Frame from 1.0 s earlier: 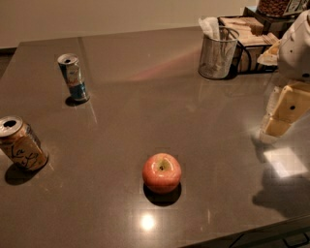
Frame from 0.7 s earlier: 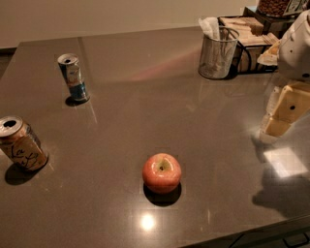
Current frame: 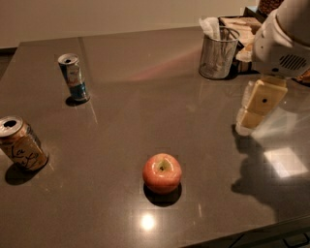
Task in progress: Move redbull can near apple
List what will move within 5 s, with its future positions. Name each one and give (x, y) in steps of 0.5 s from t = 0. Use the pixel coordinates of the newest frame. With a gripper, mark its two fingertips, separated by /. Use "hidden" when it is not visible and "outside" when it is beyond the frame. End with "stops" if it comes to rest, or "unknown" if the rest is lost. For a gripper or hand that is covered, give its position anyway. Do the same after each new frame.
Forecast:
blue and silver Red Bull can: (74, 78) (74, 78) (74, 78) (74, 78) (74, 78) (74, 78) (74, 78) (74, 78) (73, 78) (82, 77) (102, 79)
robot gripper with yellow fingers: (242, 132)/(238, 57) (216, 115)/(219, 51) (179, 102)/(189, 47) (141, 95)/(155, 44) (108, 94)/(125, 45) (81, 94)/(100, 46) (66, 93)/(85, 48) (59, 90)/(76, 54) (62, 81)/(73, 65) (72, 79)/(82, 64) (93, 80)/(102, 63)

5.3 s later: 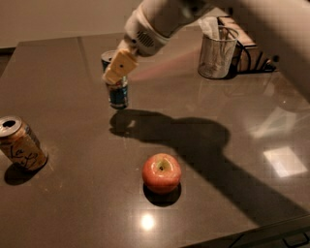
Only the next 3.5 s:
blue and silver Red Bull can: (115, 80) (134, 93) (154, 107) (170, 119) (176, 127) (177, 128) (179, 127) (180, 126)
robot gripper with yellow fingers: (107, 80)/(115, 63) (127, 96)/(134, 74) (147, 111)/(153, 85) (163, 125)/(169, 96) (170, 134)/(175, 103) (171, 134)/(176, 104) (172, 141)/(179, 95) (172, 147)/(181, 86)

